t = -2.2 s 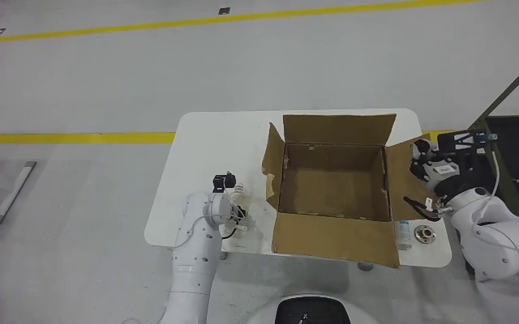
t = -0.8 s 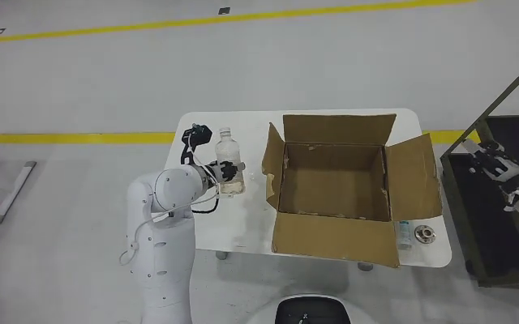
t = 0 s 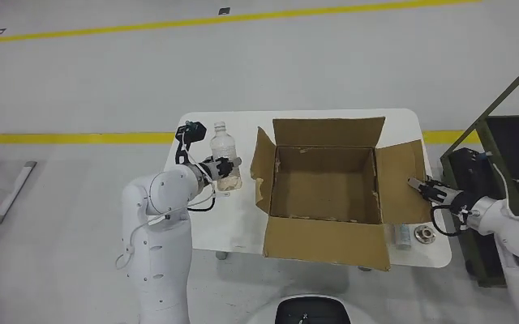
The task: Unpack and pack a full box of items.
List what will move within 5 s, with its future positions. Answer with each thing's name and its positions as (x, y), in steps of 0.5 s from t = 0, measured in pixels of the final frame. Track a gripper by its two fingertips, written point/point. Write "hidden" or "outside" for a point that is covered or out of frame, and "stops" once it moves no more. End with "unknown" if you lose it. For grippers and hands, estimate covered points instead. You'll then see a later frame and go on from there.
brown cardboard box: (326, 190) (316, 192) (312, 192) (308, 192) (304, 191) (299, 189) stops
clear plastic bottle: (225, 157) (234, 148) (265, 160) (284, 168) (284, 173) (281, 182) (277, 187) (278, 192) stops
robot's left gripper: (219, 164)/(241, 161) (240, 140)/(263, 140) (283, 162)/(305, 162) (277, 175)/(298, 175) (278, 180)/(299, 178) (273, 189)/(293, 182) (268, 195)/(289, 189) (263, 195)/(289, 189) (257, 178)/(298, 173) (263, 157)/(305, 153) (261, 148)/(303, 149)
robot's right gripper: (408, 180)/(408, 180) (392, 179)/(392, 179) (389, 177)/(389, 177) (388, 176)/(388, 176) (382, 174)/(382, 175) (377, 175)/(377, 175) (374, 174)/(374, 174) (371, 173)/(371, 173) (369, 169)/(372, 170) (367, 159)/(399, 164) (421, 147)/(475, 150)

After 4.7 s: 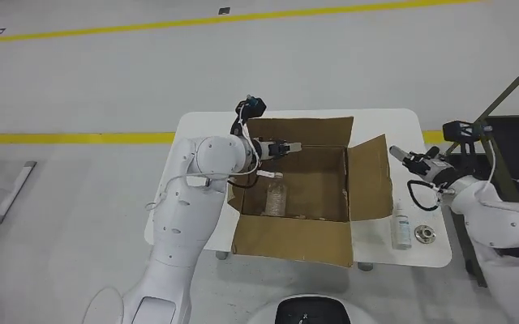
small white spray bottle: (402, 226) (402, 226) (402, 226) (402, 226) (402, 226) (402, 226) (402, 226) (402, 226) (402, 214) (414, 172) (362, 172)
robot's left gripper: (261, 148)/(303, 148) (261, 145)/(304, 149) (228, 131)/(274, 141) (206, 131)/(255, 135) (206, 131)/(255, 135) (206, 131)/(255, 135) (206, 131)/(255, 135) (206, 131)/(255, 135) (206, 131)/(255, 135) (177, 126)/(230, 134) (166, 132)/(219, 137)
robot's right gripper: (388, 149)/(429, 154) (425, 150)/(480, 153) (417, 155)/(454, 153) (433, 178)/(434, 178) (427, 198)/(427, 198) (405, 221)/(422, 219) (388, 228)/(424, 223) (388, 231)/(411, 228) (393, 223)/(402, 222) (412, 169)/(417, 171) (353, 175)/(357, 174)

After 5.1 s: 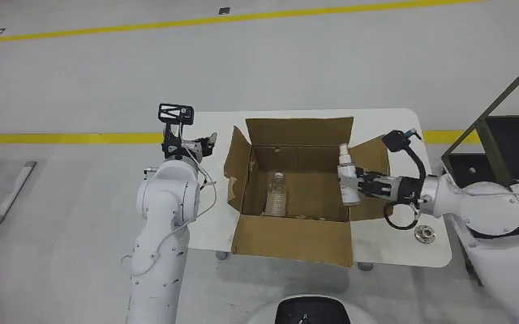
small white spray bottle: (348, 175) (329, 181) (315, 183) (298, 188) (294, 190) (293, 194) stops
robot's right gripper: (340, 180)/(345, 179) (322, 185)/(328, 184) (309, 186)/(315, 187) (292, 190)/(299, 191) (287, 191)/(296, 192) (267, 185)/(305, 188) (302, 172)/(323, 172) (427, 162)/(427, 162) (420, 213)/(420, 213) (411, 215)/(412, 215) (432, 221)/(433, 221)

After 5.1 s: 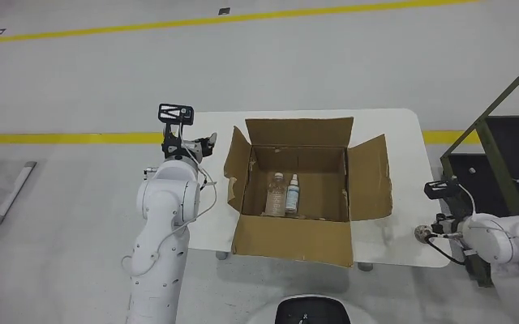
round metal flange: (424, 234) (424, 234) (424, 234) (424, 234) (420, 215) (413, 183) (348, 184) (319, 188) (315, 194) (311, 200) (310, 202)
robot's right gripper: (434, 224)/(438, 224) (422, 230)/(445, 227) (419, 234)/(442, 232) (421, 236)/(433, 235) (417, 224)/(423, 224) (416, 182)/(416, 183) (336, 186)/(339, 186) (314, 193)/(320, 191) (305, 198)/(320, 193) (303, 170)/(314, 167) (408, 154)/(408, 154)

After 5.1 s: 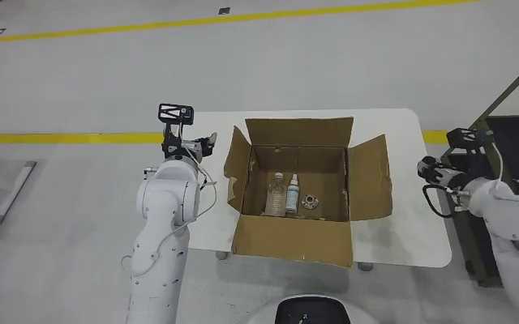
robot's left gripper: (166, 132)/(219, 137) (166, 132)/(219, 137) (166, 132)/(219, 137) (166, 132)/(219, 137) (197, 136)/(219, 148) (220, 146)/(221, 146) (251, 152)/(251, 152) (268, 164)/(268, 164) (272, 172)/(272, 172) (271, 172)/(271, 172) (243, 156)/(271, 188)
robot's right gripper: (417, 163)/(417, 163) (376, 179)/(376, 179) (344, 177)/(344, 177) (325, 182)/(326, 182) (333, 176)/(334, 176) (366, 136)/(367, 136) (376, 138)/(376, 138) (388, 110)/(389, 110) (349, 103)/(349, 103) (334, 113)/(335, 113) (330, 133)/(331, 133)

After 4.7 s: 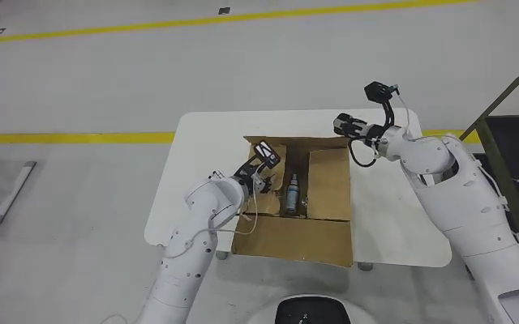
robot's left gripper: (264, 165)/(276, 179) (230, 157)/(263, 191) (216, 159)/(252, 191) (216, 160)/(252, 192) (190, 182)/(228, 214) (212, 211)/(238, 251) (222, 191)/(249, 233) (226, 167)/(256, 205) (224, 171)/(253, 208) (210, 168)/(243, 203) (203, 169)/(237, 202)
robot's right gripper: (332, 121)/(332, 122) (326, 142)/(326, 142) (319, 155)/(319, 155) (317, 157)/(317, 157) (318, 159)/(318, 159) (317, 161)/(317, 161) (320, 155)/(321, 154) (340, 135)/(340, 135) (317, 162)/(317, 162) (310, 167)/(310, 167) (308, 169)/(309, 169)

